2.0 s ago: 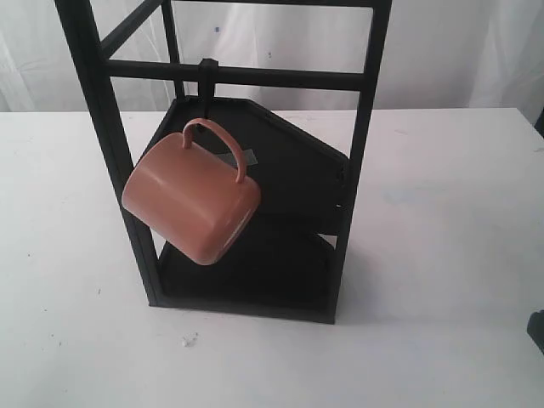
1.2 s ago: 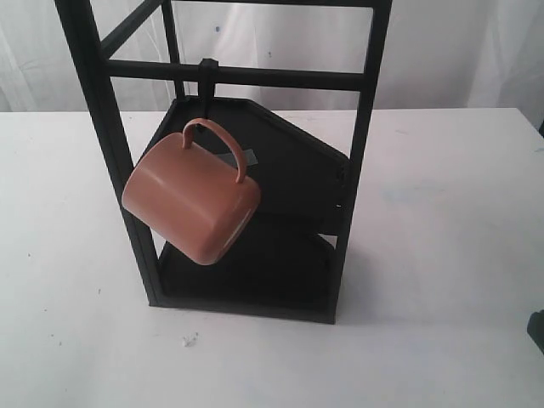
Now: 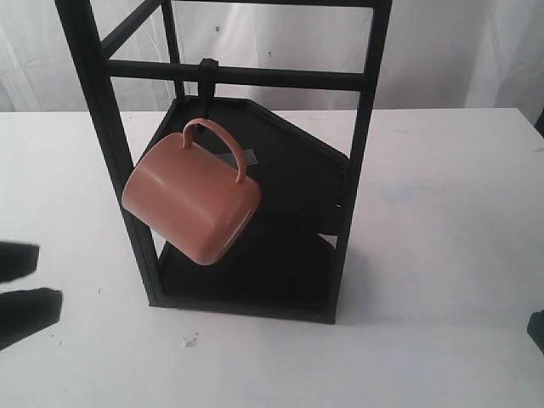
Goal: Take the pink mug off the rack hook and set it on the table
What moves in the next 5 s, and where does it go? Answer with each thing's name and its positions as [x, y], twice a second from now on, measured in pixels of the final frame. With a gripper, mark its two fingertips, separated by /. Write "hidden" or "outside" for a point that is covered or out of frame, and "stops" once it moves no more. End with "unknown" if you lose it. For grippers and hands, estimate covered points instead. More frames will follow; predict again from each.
pink mug: [192, 196] [192, 196] [192, 196] [195, 197] [196, 197] [196, 197] [200, 198] [199, 198] [199, 198] [202, 198] [204, 197]
robot's left gripper: [36, 259]/[62, 302] [107, 200]/[138, 258] [114, 165]/[153, 212] [149, 191]/[181, 232] [157, 190]/[188, 228] [174, 187]/[204, 222] [186, 195]/[211, 234] [197, 199]/[223, 230] [203, 197]/[227, 229] [222, 215]/[247, 258] [221, 208]/[251, 250]

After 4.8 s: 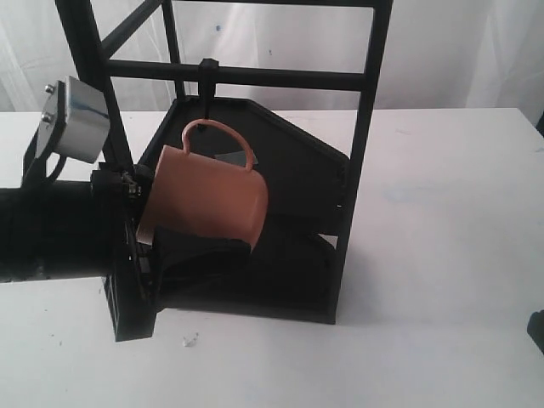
pink mug: [203, 197] [205, 196] [210, 199] [215, 195] [221, 193] [225, 196] [224, 195] [222, 190] [224, 200] [223, 248] [204, 312]
robot's left gripper: [222, 210]/[251, 253] [227, 211]/[255, 255] [230, 222]/[259, 264] [239, 217]/[266, 262] [247, 195]/[273, 240] [252, 212]/[279, 254] [260, 226]/[269, 239] [259, 223]/[268, 235] [260, 232]/[268, 246] [262, 256]/[268, 272] [206, 369]/[208, 392]

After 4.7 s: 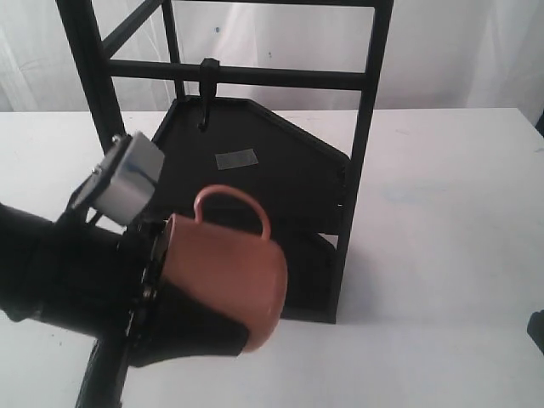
pink mug: [221, 274] [193, 337] [165, 401] [149, 395] [177, 383] [206, 385] [226, 388] [228, 385] [229, 379] [232, 377] [233, 375]
robot's left gripper: [245, 318]/[247, 340] [200, 378]/[201, 401] outside outside outside outside outside outside outside outside outside

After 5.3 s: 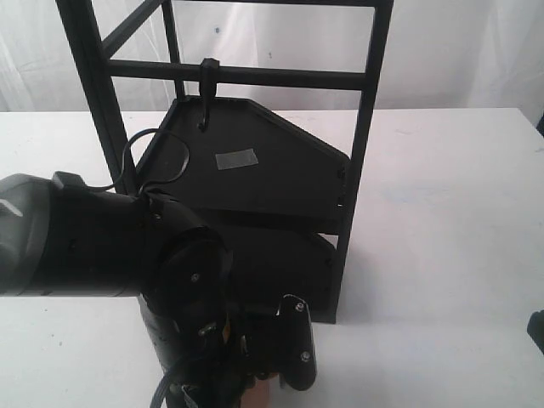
robot's left gripper: outside outside [233, 406]/outside [232, 406]/outside [238, 377]/outside [254, 368]/[262, 405] [239, 353]/[240, 361] [204, 320]/[204, 330] [219, 321]/[220, 330] [75, 272]/[77, 277] outside

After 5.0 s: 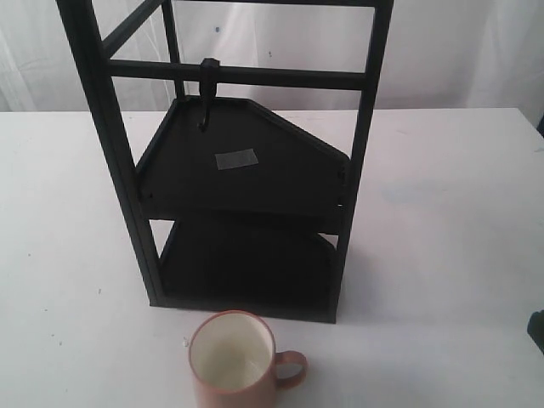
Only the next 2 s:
robot's right gripper: [542, 334]/[542, 334] [542, 334]/[542, 334] [542, 334]/[542, 334] [542, 334]/[542, 334] outside

